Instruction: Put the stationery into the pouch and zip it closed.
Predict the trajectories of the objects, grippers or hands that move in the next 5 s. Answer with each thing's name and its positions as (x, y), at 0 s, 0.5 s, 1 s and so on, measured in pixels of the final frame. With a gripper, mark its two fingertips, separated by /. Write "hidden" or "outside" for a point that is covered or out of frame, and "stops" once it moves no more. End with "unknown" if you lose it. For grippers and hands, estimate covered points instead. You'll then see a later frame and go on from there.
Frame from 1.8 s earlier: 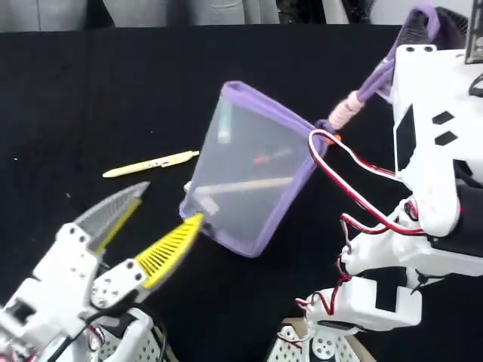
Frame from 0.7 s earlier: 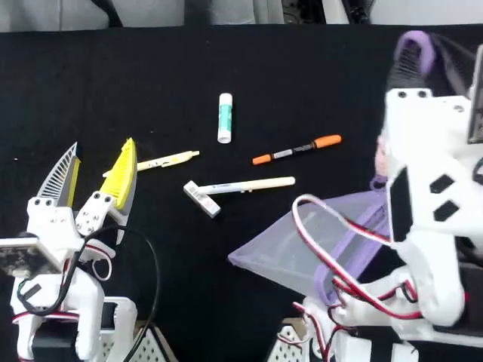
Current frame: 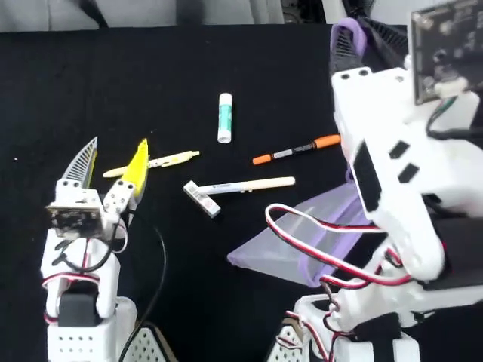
purple mesh zipper pouch: (311, 238) (300, 228) (293, 215) (289, 209) (284, 204) (279, 200) (275, 196) (267, 188) (255, 175) stops
yellow pen: (151, 164) (151, 164) (151, 164) (151, 164) (151, 164) (151, 165) (152, 165) (149, 164) (143, 158) (128, 123) (134, 70)
left gripper: (97, 137)/(146, 139) (107, 142)/(151, 149) (115, 134)/(157, 141) (136, 133)/(174, 138) (152, 141)/(186, 148) (156, 148)/(182, 159) (159, 156)/(177, 170) (161, 156)/(172, 171) (158, 147)/(168, 158) (142, 108)/(152, 119) (132, 34)/(147, 39)
right gripper: (343, 27)/(360, 18) (326, 11)/(340, 2) (327, 0)/(342, 0) (323, 0)/(338, 0) (325, 0)/(340, 0) (329, 0)/(344, 0) (334, 0)/(349, 0) (337, 0)/(352, 0) (339, 0)/(354, 0) (346, 0)/(361, 0) (343, 0)/(359, 0)

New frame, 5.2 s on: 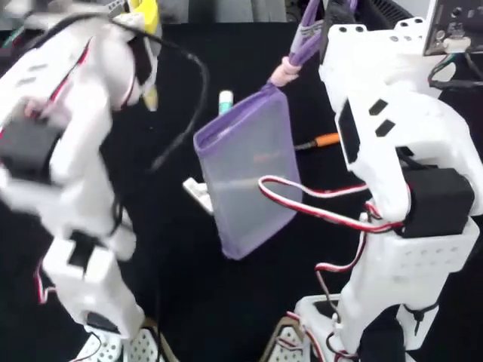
yellow pen: (143, 49) (108, 120) (73, 191) (56, 228) (116, 151) (164, 121) (183, 132) (216, 169) (245, 202) (255, 198) (265, 194)
left gripper: (131, 0)/(149, 0) (84, 80)/(104, 82) (38, 161)/(59, 163) (12, 209)/(37, 211) (82, 142)/(114, 140) (140, 116)/(171, 114) (163, 123)/(189, 122) (181, 133)/(207, 137) (175, 143)/(206, 147) (172, 162)/(199, 153) (168, 182)/(193, 160)
right gripper: (339, 0)/(355, 0) (338, 0)/(354, 0) (337, 0)/(353, 0) (336, 0)/(352, 0) (336, 0)/(352, 0) (336, 0)/(352, 0) (338, 0)/(354, 0) (342, 1)/(358, 0) (344, 4)/(361, 1) (344, 10)/(361, 4) (343, 15)/(361, 6)

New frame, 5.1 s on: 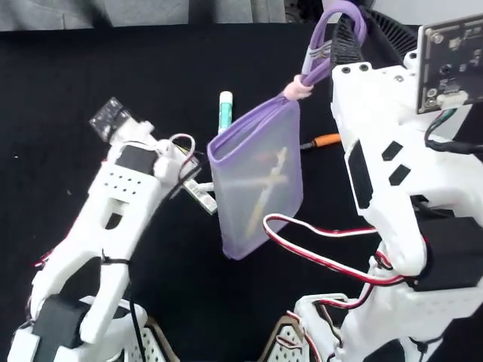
purple mesh zipper pouch: (257, 176) (256, 176) (255, 176) (255, 176) (255, 176) (255, 176) (254, 176) (254, 176) (254, 176) (257, 174) (267, 183)
yellow pen: (266, 193) (266, 193) (265, 193) (265, 193) (265, 193) (265, 193) (265, 193) (265, 193) (265, 193) (264, 192) (274, 203)
white rectangular eraser: (202, 197) (202, 197) (202, 197) (202, 196) (201, 197) (192, 182) (172, 142) (152, 102) (182, 104) (212, 125) (193, 127)
left gripper: (168, 186)/(192, 161) (172, 202)/(194, 169) (177, 203)/(199, 175) (184, 201)/(204, 182) (189, 197)/(206, 187) (181, 179)/(197, 170) (161, 136)/(176, 127) (140, 94)/(154, 85) (167, 90)/(188, 85) (197, 112)/(221, 111) (177, 116)/(202, 113)
right gripper: (343, 16)/(361, 7) (343, 16)/(361, 7) (343, 16)/(361, 7) (343, 16)/(361, 7) (343, 16)/(361, 7) (343, 16)/(361, 7) (343, 16)/(361, 7) (343, 16)/(361, 7) (343, 16)/(361, 7) (343, 15)/(361, 6) (343, 26)/(360, 16)

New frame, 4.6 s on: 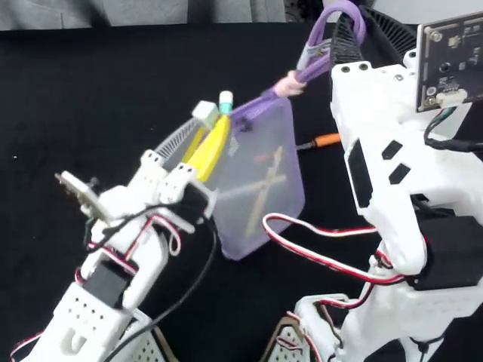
purple mesh zipper pouch: (257, 173) (270, 185) (278, 201) (280, 214) (280, 215) (282, 214) (283, 215) (284, 216) (287, 217) (284, 223) (284, 223)
yellow pen: (264, 192) (276, 206) (285, 220) (287, 229) (287, 229) (287, 229) (287, 228) (287, 228) (288, 230) (288, 240) (288, 240)
white rectangular eraser: (217, 129) (187, 127) (169, 134) (185, 156) (215, 172) (233, 181) (248, 187) (261, 190) hidden (264, 249) (264, 249)
left gripper: (202, 116)/(227, 115) (171, 116)/(196, 112) (153, 123)/(179, 119) (169, 142)/(195, 142) (196, 156)/(225, 161) (213, 164)/(241, 173) (232, 168)/(259, 179) (254, 169)/(278, 183) (257, 151)/(289, 172) (193, 100)/(236, 113) (167, 109)/(208, 112)
right gripper: (343, 14)/(361, 6) (342, 29)/(360, 18) (341, 54)/(360, 41) (340, 78)/(360, 63) stops

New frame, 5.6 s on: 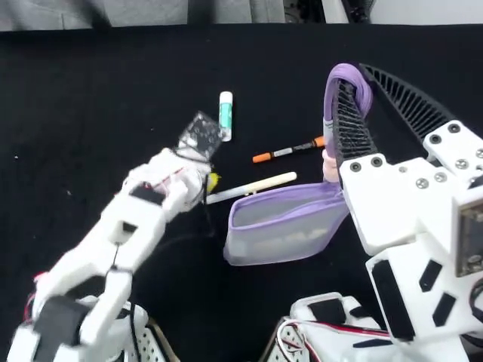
white and cream pen: (249, 189) (250, 191) (250, 194) (250, 195) (250, 195) (237, 143) (205, 93) (201, 135) (207, 151) (220, 150) (232, 149)
left gripper: (185, 172)/(217, 178) (208, 180)/(235, 186) (244, 173)/(270, 180) (263, 163)/(284, 171) (270, 157)/(288, 165) (250, 112)/(266, 118) (209, 29)/(235, 34) (198, 60)/(227, 69) (198, 77)/(228, 88) (206, 85)/(233, 97) (214, 93)/(239, 106)

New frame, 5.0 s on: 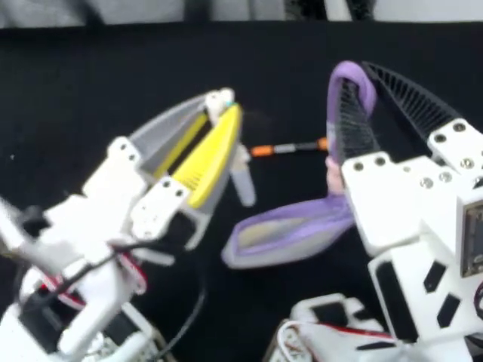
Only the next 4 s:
purple mesh zipper pouch: (288, 231) (288, 231) (287, 227) (288, 232) (288, 233) (291, 239) (294, 246) (293, 239) (289, 229)
white and cream pen: (232, 149) (242, 164) (269, 192) (273, 236) (275, 237) (276, 244) (278, 251) (278, 244) (277, 229)
left gripper: (214, 93)/(239, 106) (211, 105)/(241, 117) (271, 137)/(291, 152) (257, 158)/(300, 195) (180, 67)/(228, 76) (164, 75)/(204, 76) (203, 93)/(243, 94) (186, 61)/(234, 63) (220, 105)/(264, 117)
right gripper: (343, 78)/(363, 61) (342, 78)/(361, 63) (340, 79)/(360, 63) (340, 79)/(360, 63) (348, 78)/(367, 62) (382, 72)/(401, 58) (406, 72)/(427, 59) (419, 69)/(441, 54) (412, 43)/(432, 32)

